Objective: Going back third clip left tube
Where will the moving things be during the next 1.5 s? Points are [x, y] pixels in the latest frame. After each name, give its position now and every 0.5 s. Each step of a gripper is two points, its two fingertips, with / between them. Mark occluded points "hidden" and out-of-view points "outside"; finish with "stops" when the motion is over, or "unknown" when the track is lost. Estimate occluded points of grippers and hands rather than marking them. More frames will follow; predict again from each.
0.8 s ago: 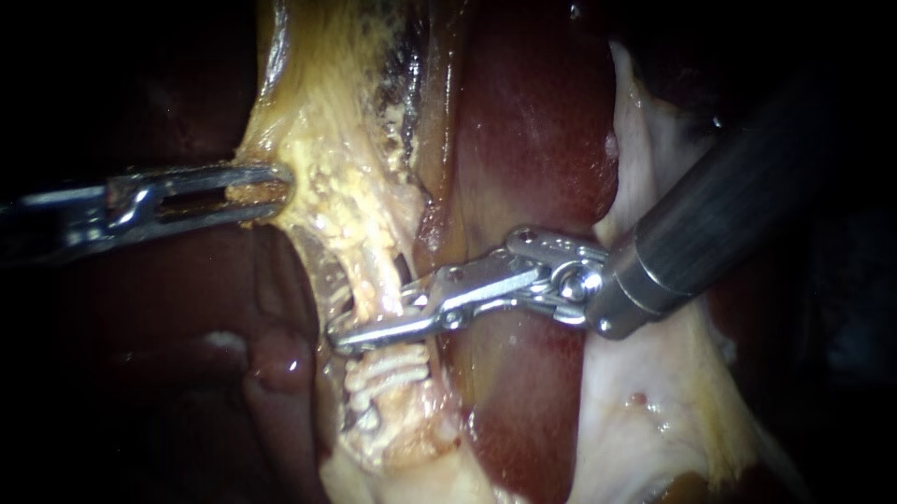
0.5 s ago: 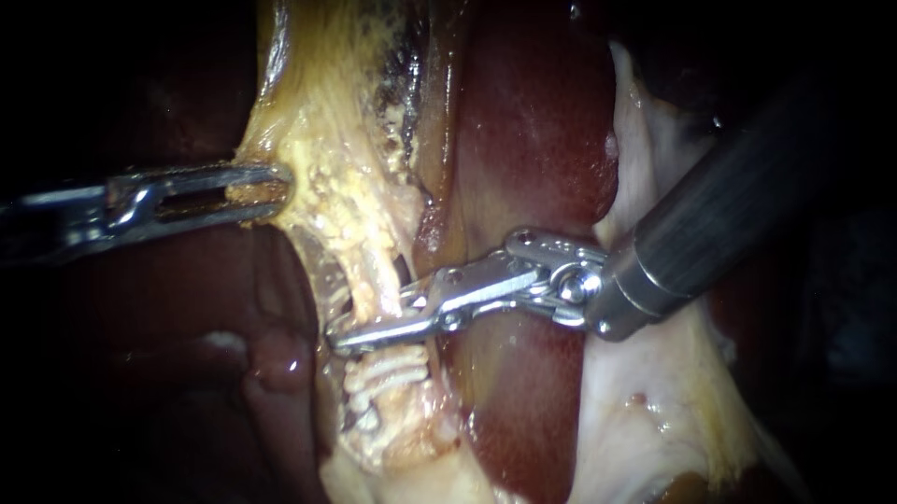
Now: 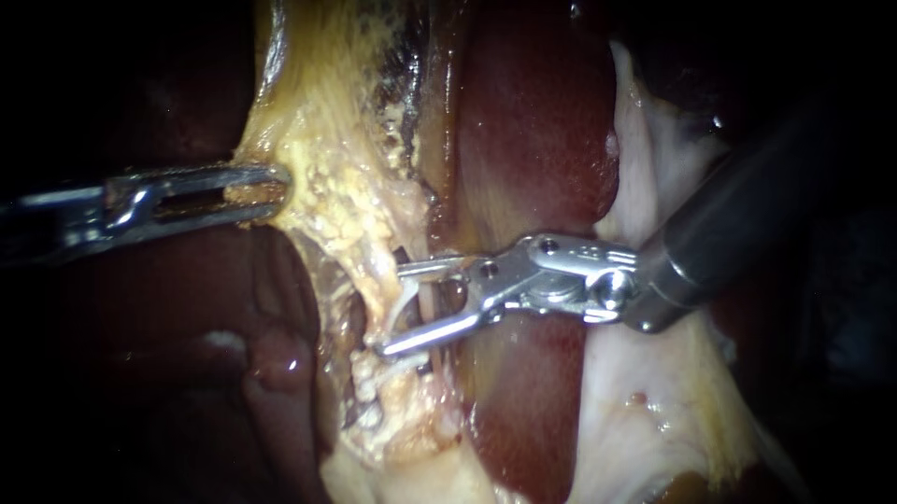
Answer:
white surgical clip: [391, 309] [370, 307] [370, 307] [388, 304]
yellowish gallbladder with ducts: [350, 176] [348, 178] [348, 178] [369, 175]
left gripper: [287, 172]/[282, 207] [287, 174]/[282, 209] [287, 174]/[282, 209] [325, 168]/[329, 200]
right gripper: [373, 276]/[383, 350] [433, 265]/[454, 356] [505, 227]/[527, 322] [512, 232]/[534, 330]

